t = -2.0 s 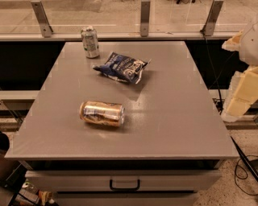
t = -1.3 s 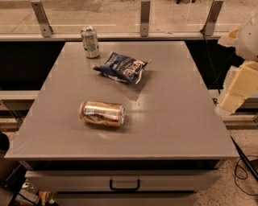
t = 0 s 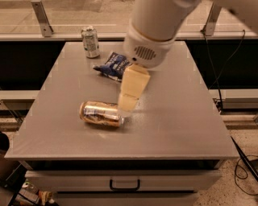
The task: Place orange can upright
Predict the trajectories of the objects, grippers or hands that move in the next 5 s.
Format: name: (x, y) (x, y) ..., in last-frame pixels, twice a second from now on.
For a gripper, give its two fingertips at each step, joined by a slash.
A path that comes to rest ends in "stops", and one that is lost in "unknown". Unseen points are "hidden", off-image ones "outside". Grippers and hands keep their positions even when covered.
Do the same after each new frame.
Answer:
robot gripper: (124, 115)/(131, 59) (104, 117)/(112, 62) (97, 118)/(106, 63) (93, 118)/(101, 63) (92, 123)/(99, 68) (91, 128)/(99, 74) (90, 132)/(100, 79) (90, 133)/(99, 86) (93, 129)/(99, 97) (95, 125)/(99, 104) (94, 126)/(98, 105)

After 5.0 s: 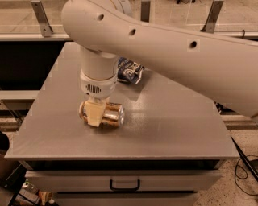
orange can: (102, 113) (102, 110) (104, 103) (109, 96) (112, 89) (110, 90) (109, 91) (103, 94) (96, 92) (91, 92) (91, 95)
robot gripper: (94, 126)/(98, 105) (95, 123)/(100, 102) (97, 115)/(102, 94) (101, 107)/(107, 86) (102, 98)/(108, 77) (101, 99)/(106, 78) (99, 100)/(105, 79) (93, 102)/(99, 81) (85, 101)/(92, 79) (81, 101)/(88, 80) (81, 103)/(88, 82)

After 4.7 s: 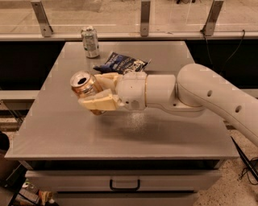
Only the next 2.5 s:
orange can: (90, 93) (92, 96) (95, 99) stops
robot gripper: (79, 101)/(86, 80) (82, 103)/(89, 84) (86, 106)/(92, 87) stops

